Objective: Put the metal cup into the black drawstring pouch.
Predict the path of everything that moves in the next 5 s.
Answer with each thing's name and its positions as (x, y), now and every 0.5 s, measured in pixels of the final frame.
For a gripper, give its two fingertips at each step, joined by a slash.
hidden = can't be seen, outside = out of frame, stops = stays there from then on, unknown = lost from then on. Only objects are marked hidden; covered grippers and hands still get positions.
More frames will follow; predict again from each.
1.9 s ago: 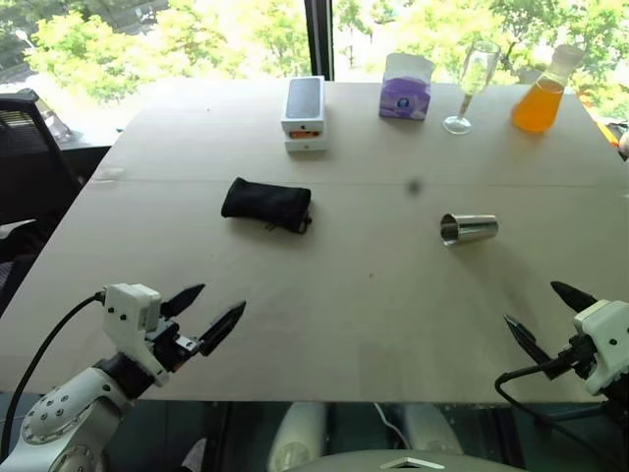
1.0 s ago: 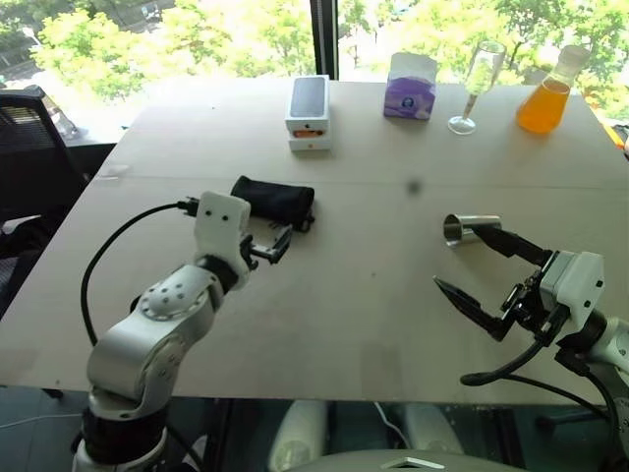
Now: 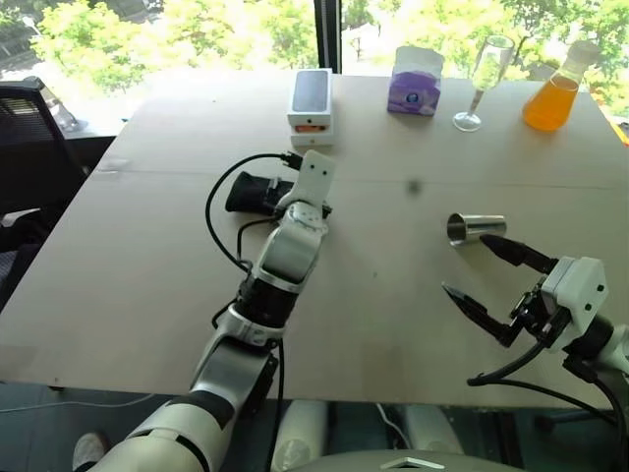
black drawstring pouch: (270, 201) (260, 199) (262, 198) (280, 220) (284, 221) (285, 221) (289, 219) (297, 212) (297, 211) (302, 203) (308, 192)
metal cup: (472, 228) (472, 228) (472, 228) (472, 228) hidden hidden (413, 225) (348, 226) (343, 228) hidden hidden
left gripper: (298, 202)/(314, 206) (293, 205)/(300, 207) (283, 205)/(289, 206) (311, 227)/(313, 231) (316, 228)/(318, 232) (318, 226)/(321, 230) (321, 220)/(324, 224) (324, 207)/(326, 211) (326, 206)/(328, 210) (331, 204)/(333, 207) (334, 207)/(336, 211)
right gripper: (442, 284)/(480, 237) (442, 283)/(480, 236) (438, 281)/(478, 235) (421, 269)/(459, 227) (446, 234)/(478, 211) (454, 232)/(472, 219) (415, 232)/(421, 226) (357, 229)/(361, 220) (349, 229)/(354, 221) (335, 216)/(340, 208) (322, 201)/(327, 195)

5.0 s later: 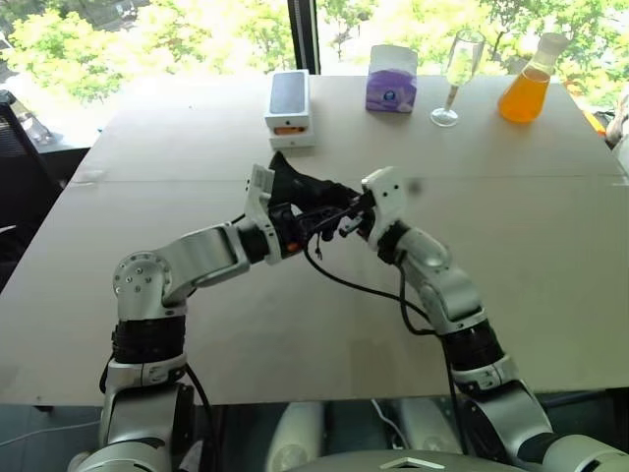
black drawstring pouch: (308, 192) (308, 195) (301, 217) (289, 233) (277, 234) (274, 227) (277, 218) (277, 211) stops
left gripper: (334, 207)/(336, 211) (336, 210)/(338, 214) (335, 207)/(337, 211) (327, 212)/(329, 216) (310, 208)/(313, 212) (302, 199)/(305, 203) (301, 190)/(304, 194) (296, 178)/(299, 182) stops
right gripper: (322, 201)/(327, 195) (320, 204)/(325, 198) (311, 222)/(317, 208) (303, 247)/(315, 225) (327, 251)/(345, 217) (347, 268)/(371, 238) (316, 251)/(345, 227) (291, 245)/(314, 226) (280, 241)/(302, 224) (274, 240)/(295, 223) (269, 239)/(288, 222)

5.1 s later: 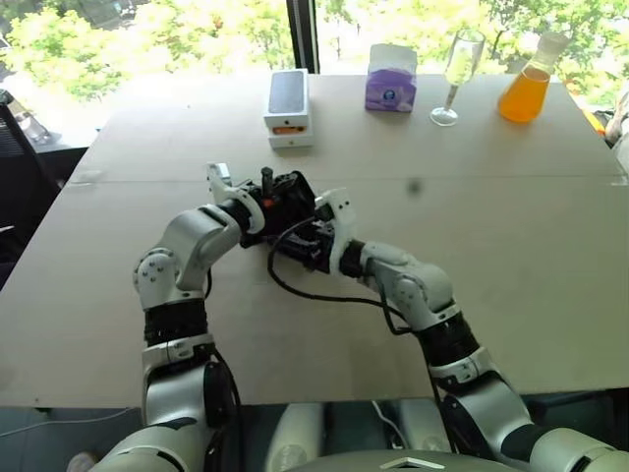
black drawstring pouch: (277, 209) (278, 208) (282, 206) (278, 207) (287, 205) (285, 203) (278, 204) (281, 203) (280, 202) (286, 200) (291, 198)
left gripper: (295, 176)/(298, 180) (296, 175)/(299, 179) (301, 171)/(304, 175) (290, 172)/(293, 176) (306, 171)/(309, 175) (300, 167)/(303, 171) (293, 170)/(296, 174) (299, 172)/(302, 176) (295, 170)/(298, 174) (297, 166)/(300, 170) (299, 162)/(302, 166)
right gripper: (268, 239)/(287, 222) (275, 225)/(283, 218) (279, 218)/(283, 214) (283, 216)/(286, 212) (313, 217)/(316, 212) (307, 230)/(322, 217) (274, 216)/(280, 210) (282, 211)/(285, 207) (291, 211)/(298, 206) (287, 208)/(297, 201) (283, 204)/(297, 196)

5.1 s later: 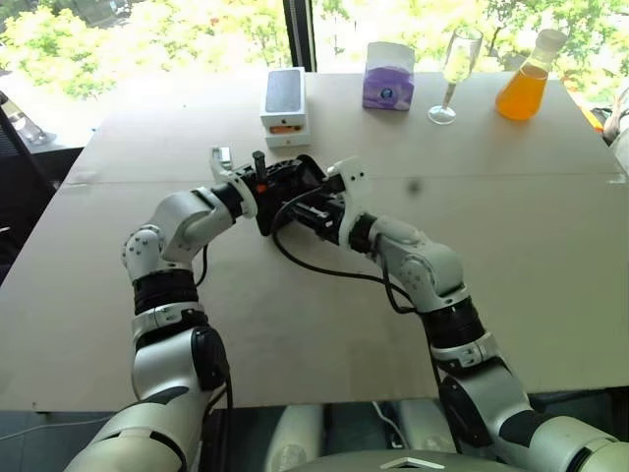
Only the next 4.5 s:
black drawstring pouch: (292, 198) (294, 199) (297, 201) (304, 205) (307, 205) (304, 202) (295, 203) (297, 203) (287, 205) (276, 209)
left gripper: (300, 161)/(303, 165) (303, 165)/(306, 170) (308, 166)/(309, 175) (312, 152)/(307, 174) (292, 155)/(299, 163) (316, 185)/(342, 205) (339, 160)/(368, 190) (344, 171)/(353, 182) (322, 183)/(328, 186) (318, 177)/(326, 183)
right gripper: (282, 204)/(297, 195) (287, 202)/(296, 195) (293, 201)/(296, 197) (299, 203)/(302, 199) (320, 192)/(323, 187) (344, 171)/(346, 163) (337, 151)/(339, 145) (339, 141)/(341, 135) (371, 91)/(374, 85) (411, 52)/(414, 45)

